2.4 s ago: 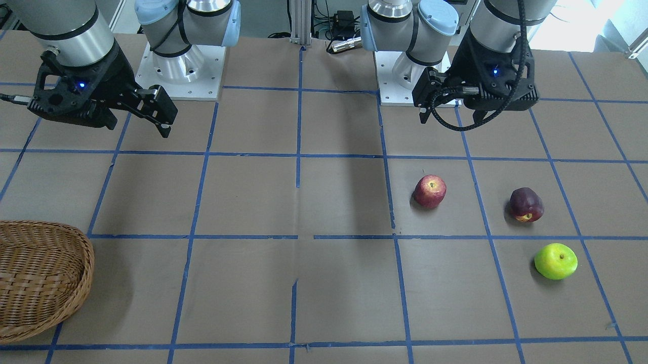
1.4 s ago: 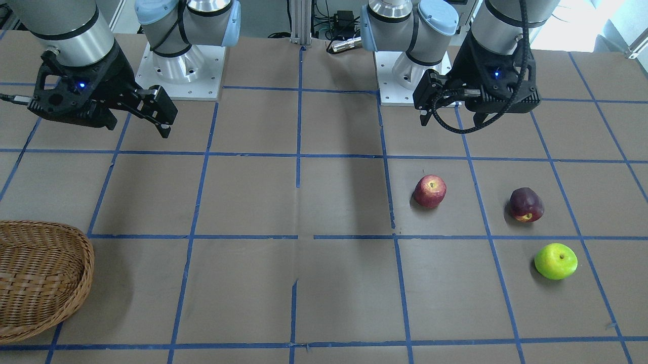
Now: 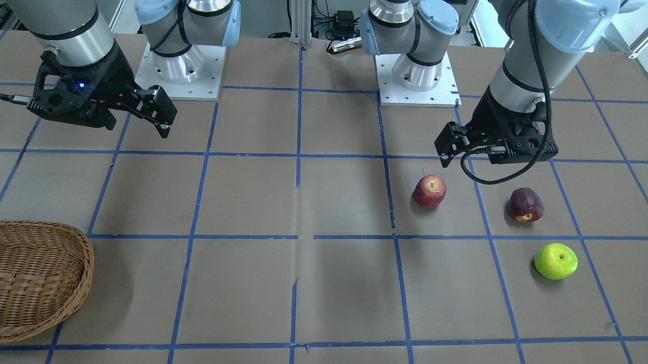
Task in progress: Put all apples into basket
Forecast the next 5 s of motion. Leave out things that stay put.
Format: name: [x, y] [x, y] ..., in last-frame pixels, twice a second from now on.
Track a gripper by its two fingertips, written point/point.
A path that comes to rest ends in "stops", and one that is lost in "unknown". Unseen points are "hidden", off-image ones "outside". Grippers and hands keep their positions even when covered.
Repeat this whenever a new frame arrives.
robot's left gripper: [487, 160]/[443, 163] [488, 176]/[446, 180] [483, 180]/[443, 184] [468, 186]/[433, 191] [462, 184]/[428, 188] [458, 184]/[424, 189] [455, 184]/[422, 188] [451, 183]/[418, 187] [448, 181]/[416, 185] [449, 188]/[418, 192] [446, 197]/[421, 202]

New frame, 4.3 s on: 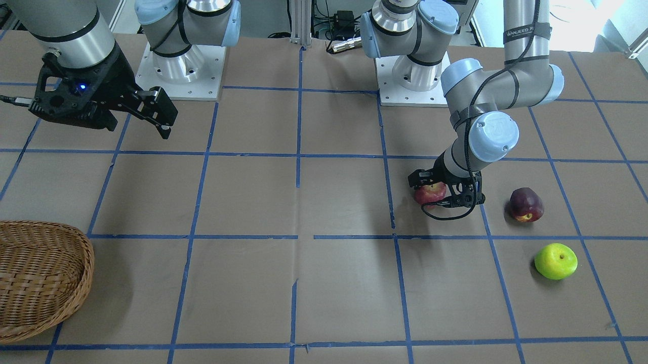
red apple: [430, 191] [427, 199] [396, 211] [321, 230] [301, 244] [289, 253] stops
robot's left gripper: [447, 183]/[415, 187] [448, 196]/[423, 200] [411, 203]/[385, 209] [335, 222]/[307, 228] [311, 233]/[277, 240] [362, 241]/[321, 244] [507, 208]/[464, 209] [556, 195]/[519, 194] [546, 199]/[511, 194] [549, 204]/[515, 200] [538, 204]/[506, 201]
robot's right gripper: [166, 135]/[117, 128] [166, 135]/[116, 128] [166, 136]/[117, 128] [163, 138]/[114, 130] [150, 155]/[101, 146] [164, 184]/[118, 174] [231, 216]/[190, 204] [281, 236]/[244, 223] [296, 242]/[261, 231] [300, 249]/[265, 239] [306, 253]/[270, 243]

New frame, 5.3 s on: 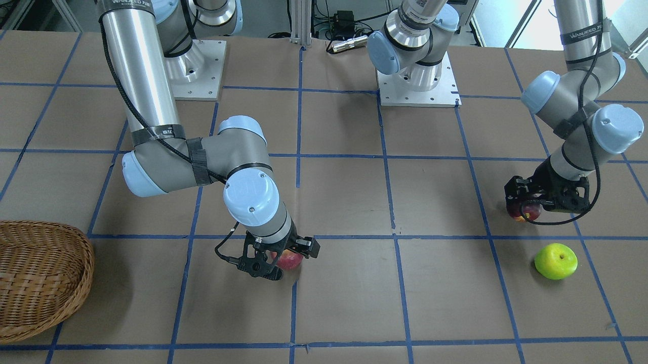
red apple: [289, 253] [257, 246] [187, 231] hidden hidden hidden hidden hidden hidden hidden hidden
dark purple apple: [525, 205] [477, 210] [411, 219] [366, 228] [336, 237] [316, 244] stops
robot's left gripper: [534, 204]/[507, 202] [480, 206]/[453, 209] [420, 212]/[393, 216] [361, 225]/[333, 229] [336, 235]/[308, 239] [328, 235]/[300, 240] [336, 238]/[303, 244] [381, 235]/[345, 243] [507, 236]/[465, 233] [581, 242]/[540, 237] [592, 257]/[553, 251]
robot's right gripper: [306, 253]/[272, 243] [303, 252]/[274, 244] [235, 234]/[205, 223] [97, 225]/[63, 214] [22, 238]/outside outside outside outside [84, 229]/[37, 219] [231, 215]/[187, 212] [300, 229]/[258, 232]

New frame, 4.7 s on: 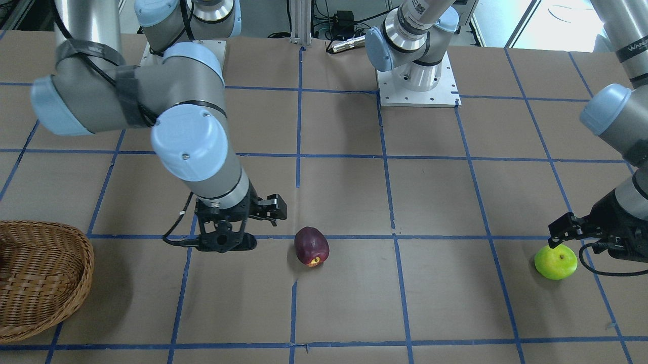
dark purple apple: [312, 246] [312, 246] [311, 247] [311, 248] [310, 249] [208, 233] [102, 217] [67, 234] [32, 251] [11, 263] [16, 262]
green apple: [556, 261] [556, 261] [555, 261] [554, 260] [553, 260] [483, 255] [410, 251] [369, 250] [327, 248] [299, 248] [300, 248]
robot's left gripper: [592, 250]/[551, 245] [594, 260]/[557, 255] [588, 260]/[553, 258] [580, 260]/[546, 258] [565, 262]/[533, 259] [547, 249]/[519, 248] [420, 250]/[389, 251] [334, 250]/[302, 253] [314, 246]/[279, 252] [396, 250]/[353, 254] [510, 184]/[458, 186]
robot's right gripper: [272, 221]/[229, 222] [315, 233]/[275, 236] [327, 236]/[290, 239] [327, 241]/[291, 244] [325, 246]/[292, 247] [276, 232]/[242, 231] [123, 221]/[85, 215] [30, 245]/outside [19, 261]/outside [15, 260]/outside [37, 242]/outside

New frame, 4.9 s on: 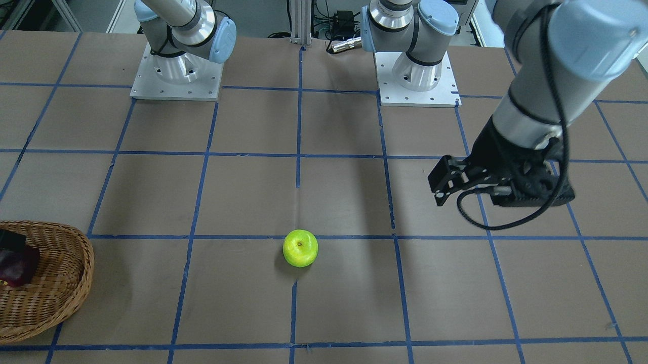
green apple: [300, 248] [300, 248] [300, 248] [300, 248] [300, 249] [302, 252] [301, 254] [215, 245] [129, 236] [60, 243] [32, 251]
robot's left gripper: [491, 201]/[441, 202] [528, 165]/[477, 169] [494, 145]/[443, 145] [499, 132]/[448, 135] [488, 123]/[437, 124] [468, 127]/[420, 127] [477, 112]/[429, 114] [474, 98]/[424, 99] [493, 112]/[440, 113] [497, 110]/[443, 110] [487, 112]/[435, 111]
robot's right gripper: [22, 247]/outside [137, 231]/[91, 224] [265, 229]/[225, 217] [303, 251]/[269, 235] [313, 252]/[279, 237] [321, 251]/[288, 237] [321, 255]/[292, 243] [277, 249]/[245, 235] [166, 239]/[131, 224] [72, 239]/[34, 228] [59, 262]/[22, 253]

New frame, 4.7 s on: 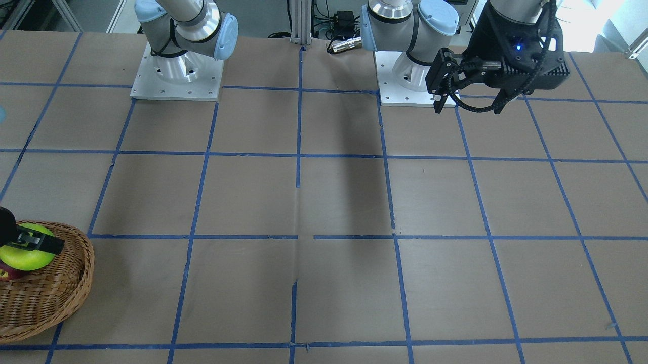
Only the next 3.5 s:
green apple: [27, 248] [36, 255] [45, 262] [50, 267] stops
robot's right gripper: [58, 249]/[20, 239] [62, 266]/[26, 257] [62, 265]/[20, 255] [79, 230]/[32, 222] [140, 162]/[90, 154] [161, 138]/[114, 132] [163, 127]/[115, 122] [174, 119]/[125, 115]

